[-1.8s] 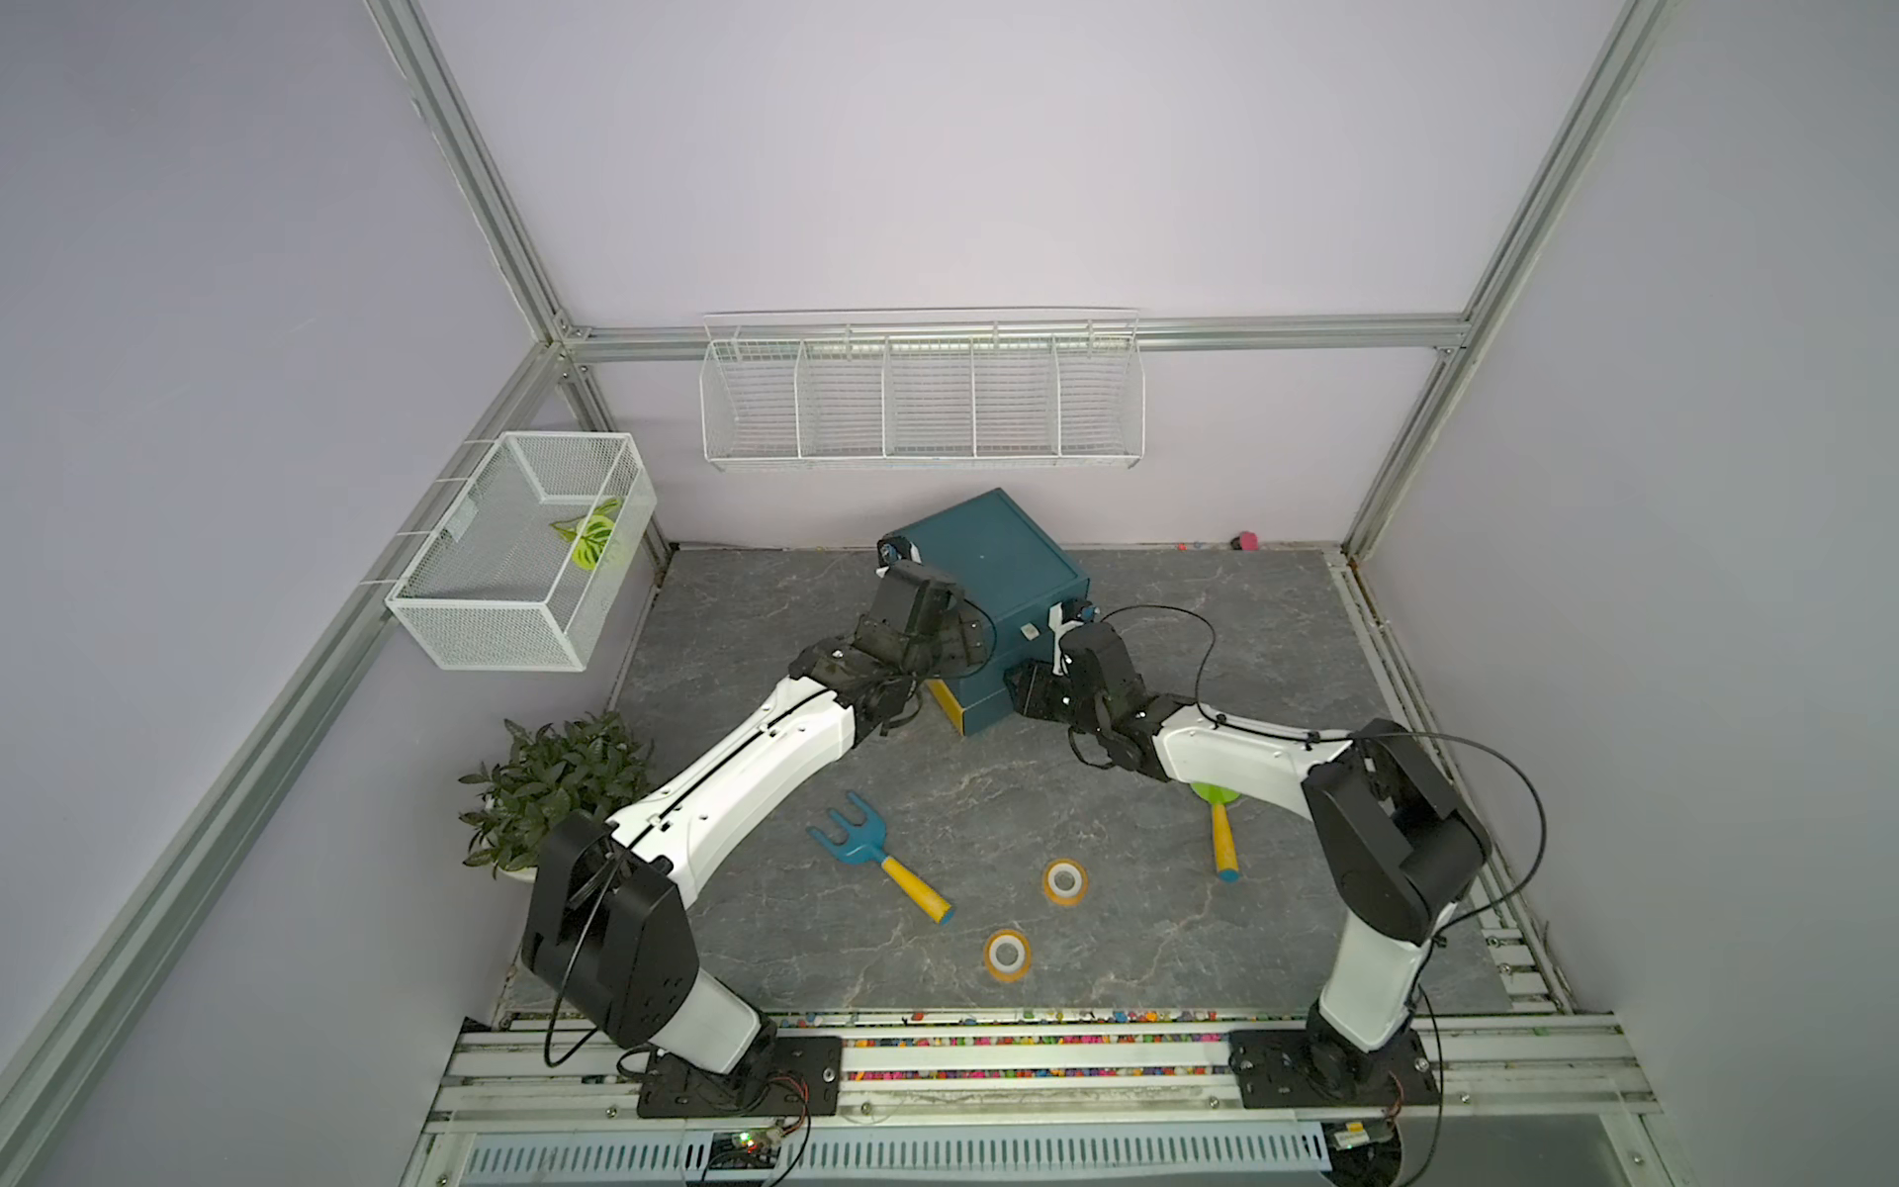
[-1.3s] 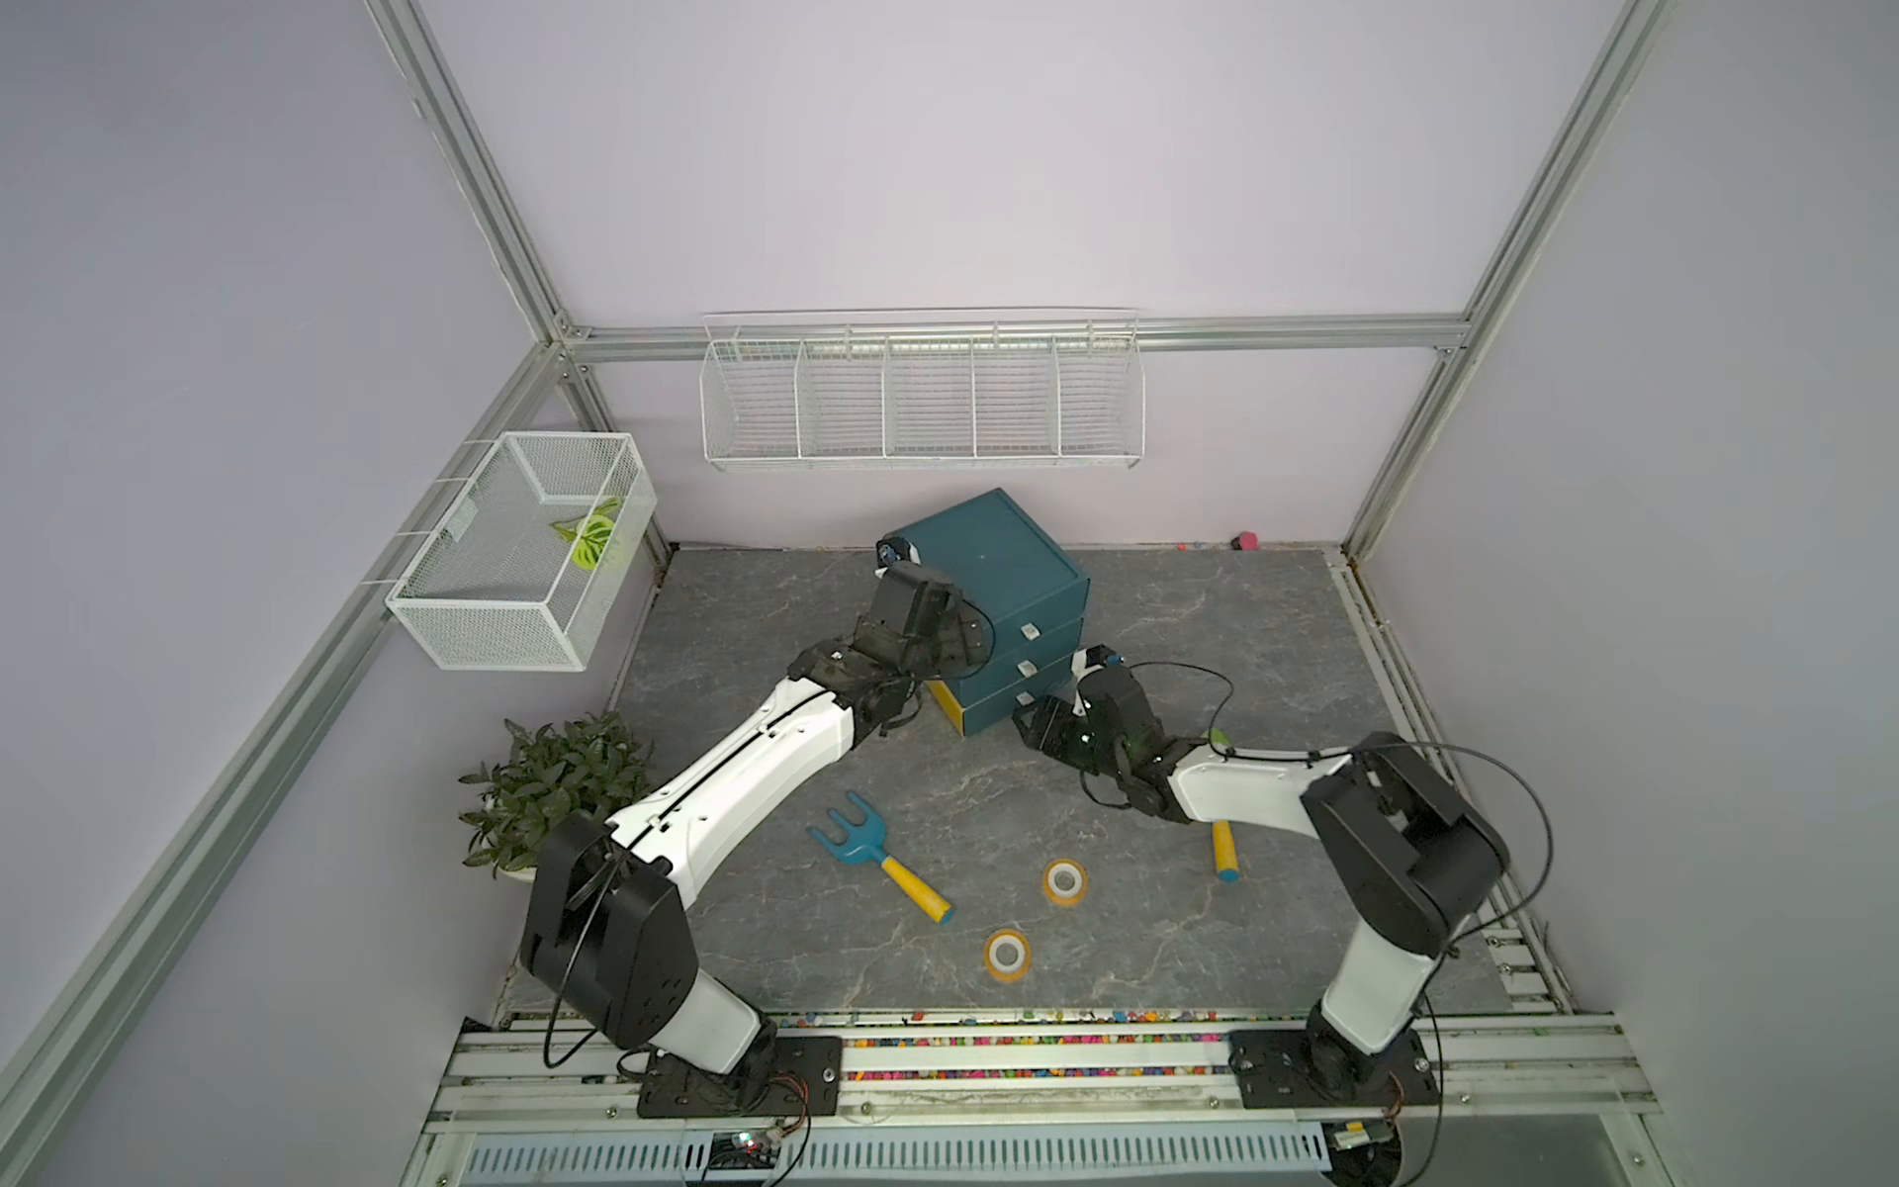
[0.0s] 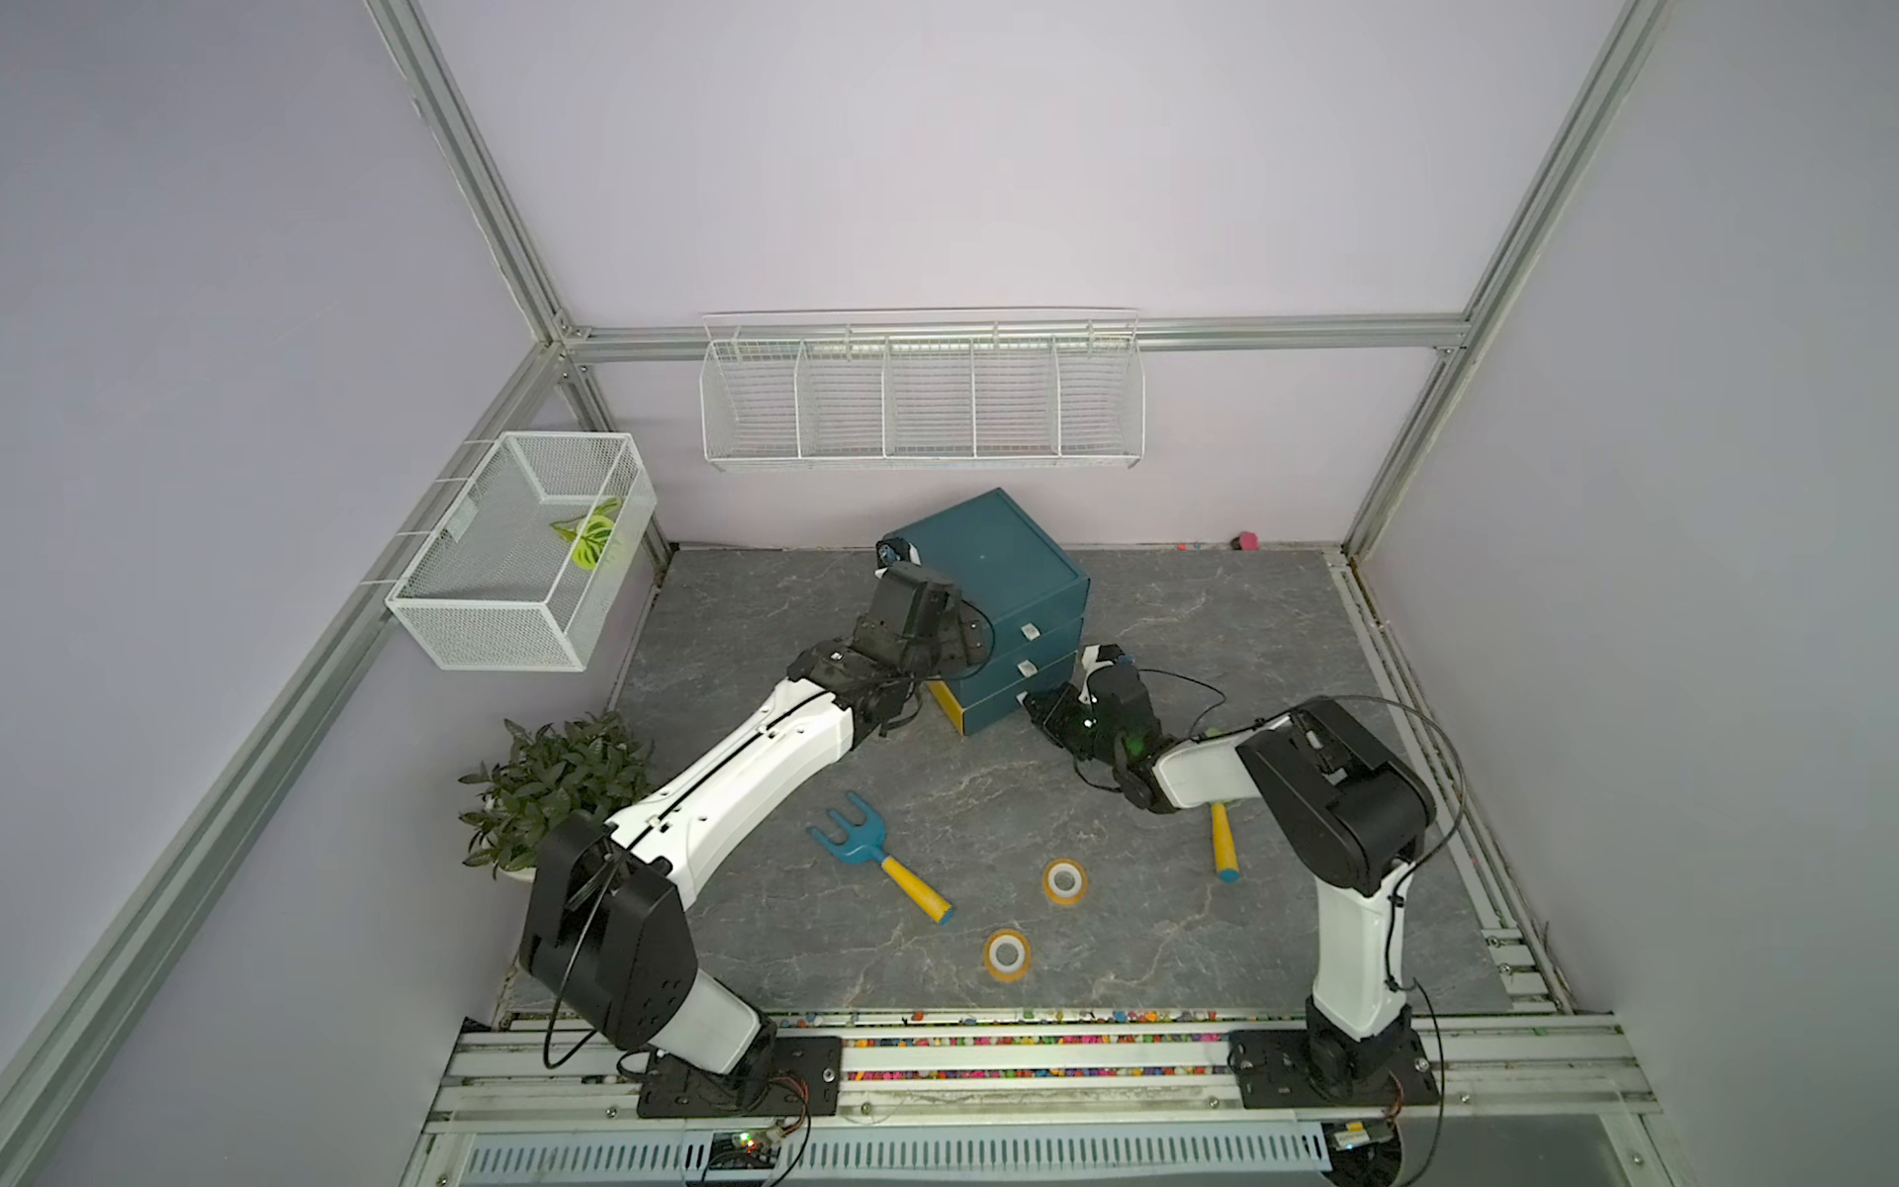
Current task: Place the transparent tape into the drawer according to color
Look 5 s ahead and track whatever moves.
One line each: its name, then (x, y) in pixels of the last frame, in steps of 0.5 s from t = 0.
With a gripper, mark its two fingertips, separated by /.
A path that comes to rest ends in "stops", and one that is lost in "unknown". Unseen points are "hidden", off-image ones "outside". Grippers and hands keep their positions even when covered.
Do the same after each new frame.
teal drawer: (1015, 691) (1032, 712) (1035, 719) stops
orange tape roll: (1065, 881) (1065, 881) (1065, 881) (1065, 881) (1065, 881) hidden hidden hidden hidden (1012, 920) (1012, 920)
robot's left gripper: (903, 637)/(975, 624) (904, 638)/(976, 625) (904, 638)/(977, 625) (907, 644)/(982, 634) (884, 695)/(960, 689) (871, 752)/(946, 744) (871, 758)/(945, 750) (872, 767)/(946, 758) (880, 789)/(952, 781) (874, 794)/(947, 786) (859, 790)/(932, 782)
robot's right gripper: (1026, 699)/(1027, 700) (1051, 744)/(1051, 744) (1061, 772)/(1062, 773) (1073, 768)/(1097, 779) (1059, 870)/(1101, 859) (1046, 899)/(1097, 876) (1047, 897)/(1091, 876) (1043, 886)/(1079, 871) (1051, 749)/(1082, 744) (1008, 824)/(1049, 801) (1011, 910)/(1053, 876)

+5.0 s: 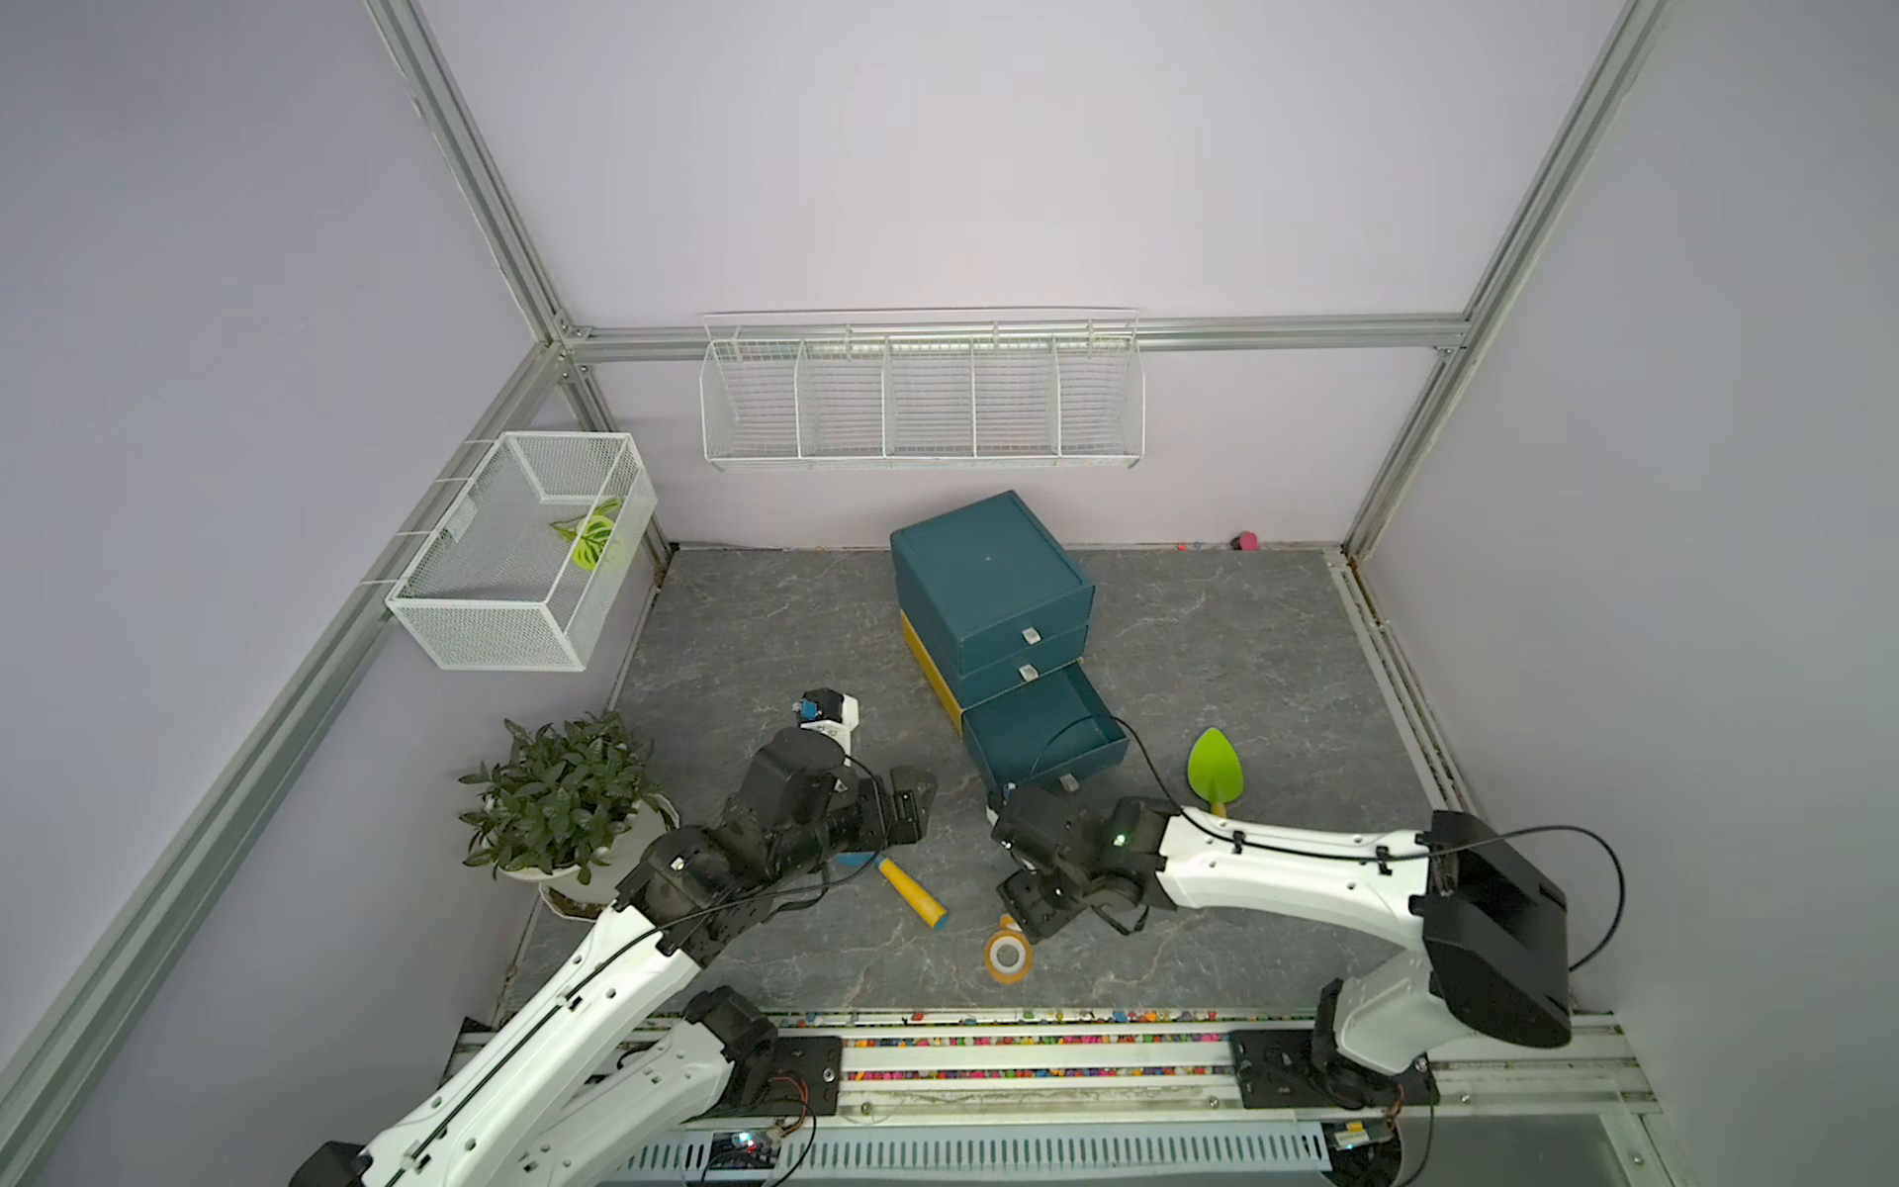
orange tape roll: (1012, 920) hidden hidden hidden hidden hidden hidden (1041, 754) stops
robot's left gripper: (859, 790)/(932, 782) (859, 791)/(933, 782) (860, 794)/(934, 785) (859, 796)/(933, 788) (858, 796)/(933, 788) (872, 804)/(946, 796) (892, 823)/(965, 820) (925, 860)/(999, 871) (978, 935)/(1038, 966) (977, 939)/(1030, 969) (980, 938)/(1019, 962)
robot's right gripper: (1011, 910)/(1053, 876) (1000, 930)/(1041, 893) (992, 978)/(1030, 933) (991, 972)/(1024, 932) (990, 958)/(1020, 923) (1030, 780)/(1068, 766) (1039, 735)/(1077, 727) (1047, 728)/(1092, 721) (1097, 782)/(1143, 775) (1111, 772)/(1158, 766) (1125, 767)/(1174, 762)

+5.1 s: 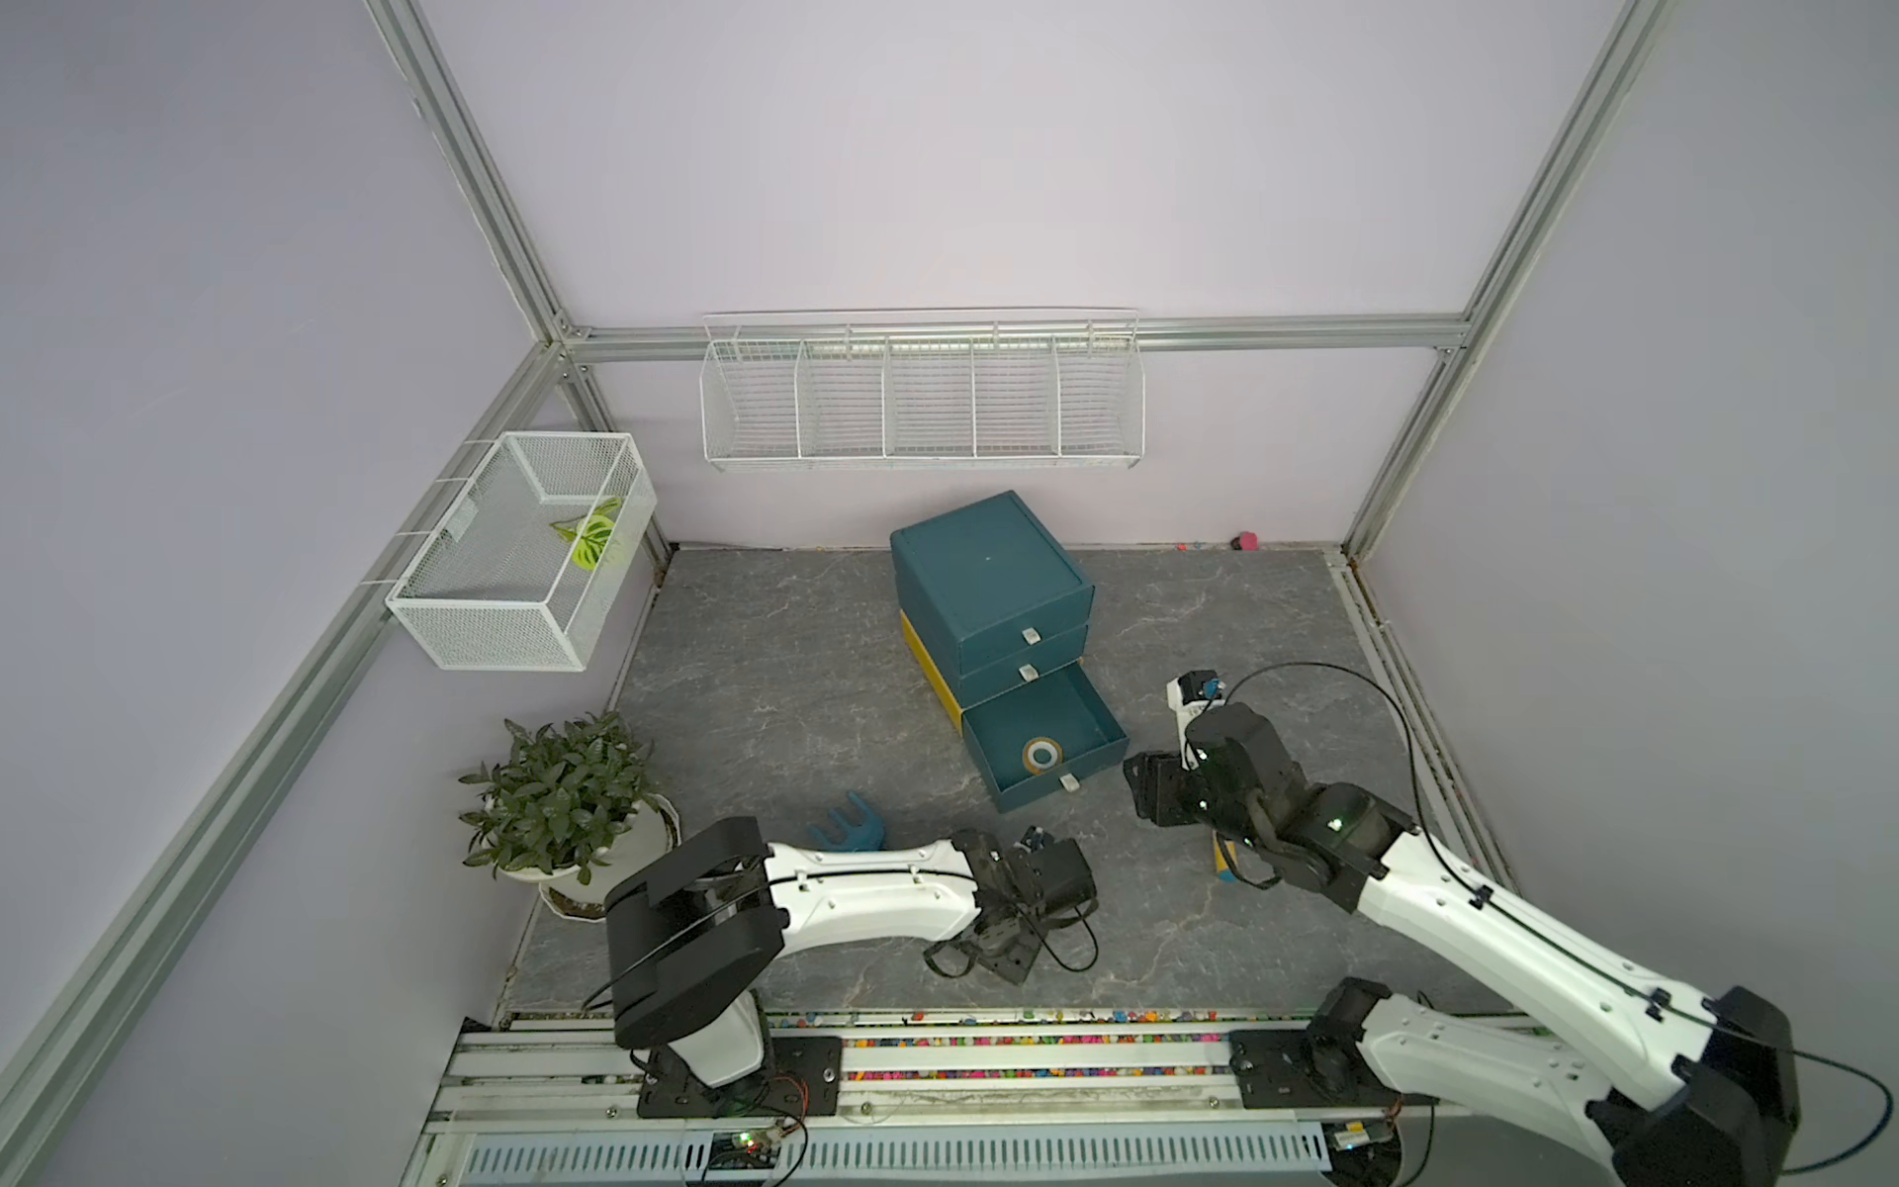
teal drawer: (1041, 733) (1041, 733) (1041, 733) (1041, 733) (1041, 733) (1041, 733) (1041, 733) (1036, 725) (1022, 703) stops
orange tape roll: (1041, 754) hidden hidden hidden hidden (1041, 754) (1041, 754) (1033, 739) (1015, 706) hidden hidden
orange tape roll: hidden hidden hidden hidden hidden (1012, 760) (1012, 760) (1004, 746) (988, 715) hidden hidden
robot's left gripper: (977, 934)/(1017, 958) (1007, 798)/(1051, 813) (1011, 727)/(1052, 736) (1007, 728)/(1061, 741) (998, 714)/(1073, 727) (940, 690)/(1019, 691) (916, 637)/(989, 628) (918, 641)/(991, 632) (921, 644)/(993, 635) (916, 665)/(987, 658) (871, 661)/(951, 650)
robot's right gripper: (1125, 766)/(1174, 762) (1133, 766)/(1183, 764) (1145, 780)/(1194, 780) (1145, 782)/(1195, 782) (1143, 783)/(1193, 783) (1136, 799)/(1181, 799) (1126, 814)/(1155, 815) (1069, 786)/(1091, 787) (1030, 730)/(1048, 734) (1017, 717)/(1041, 724) (1059, 732)/(1093, 740)

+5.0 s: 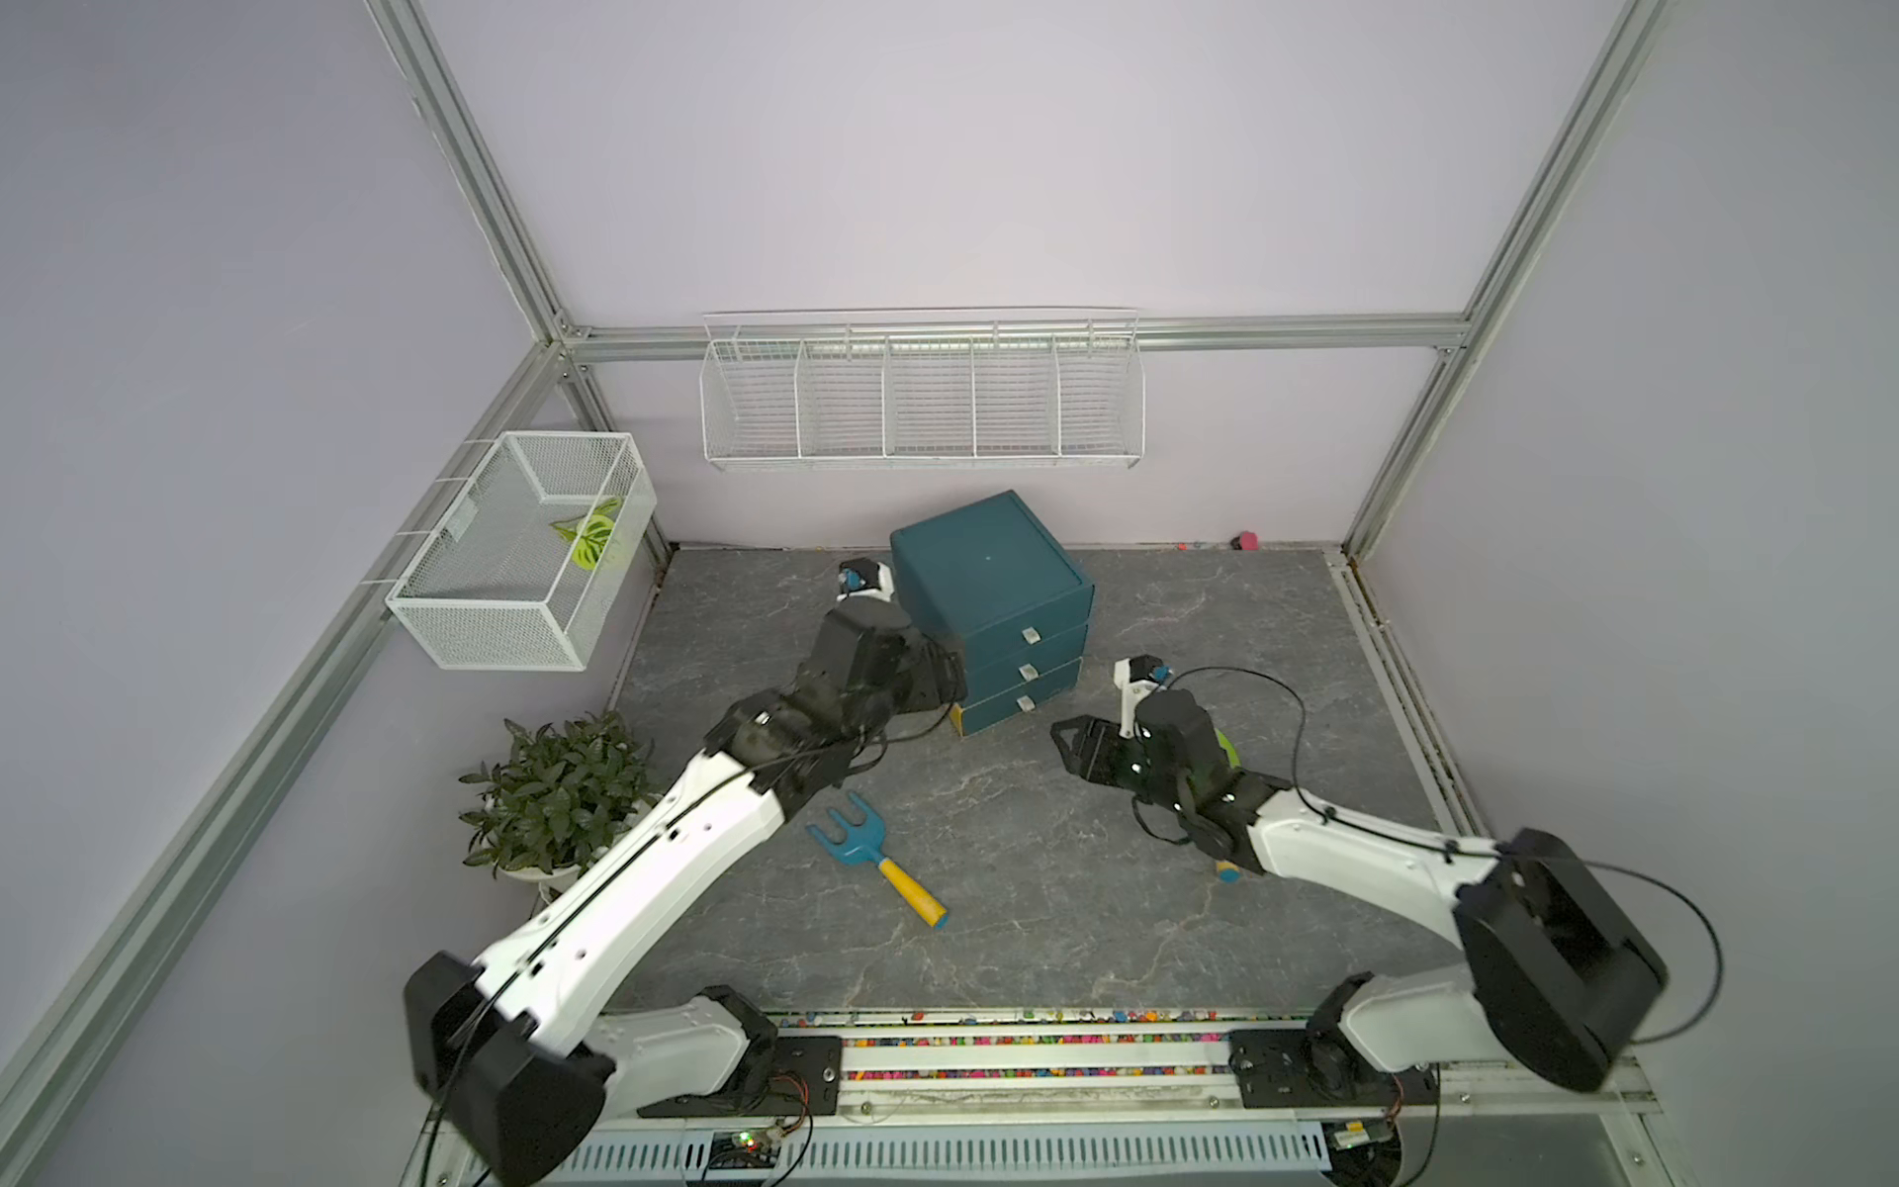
robot's left gripper: (878, 657)/(959, 645) (785, 723)/(870, 711) (696, 732)/(774, 709) (709, 713)/(782, 697) stops
robot's right gripper: (1052, 729)/(1086, 736) (1123, 752)/(1177, 761) (1160, 746)/(1224, 759) (1170, 740)/(1245, 756) (1224, 699)/(1304, 721) (1251, 703)/(1328, 712) stops

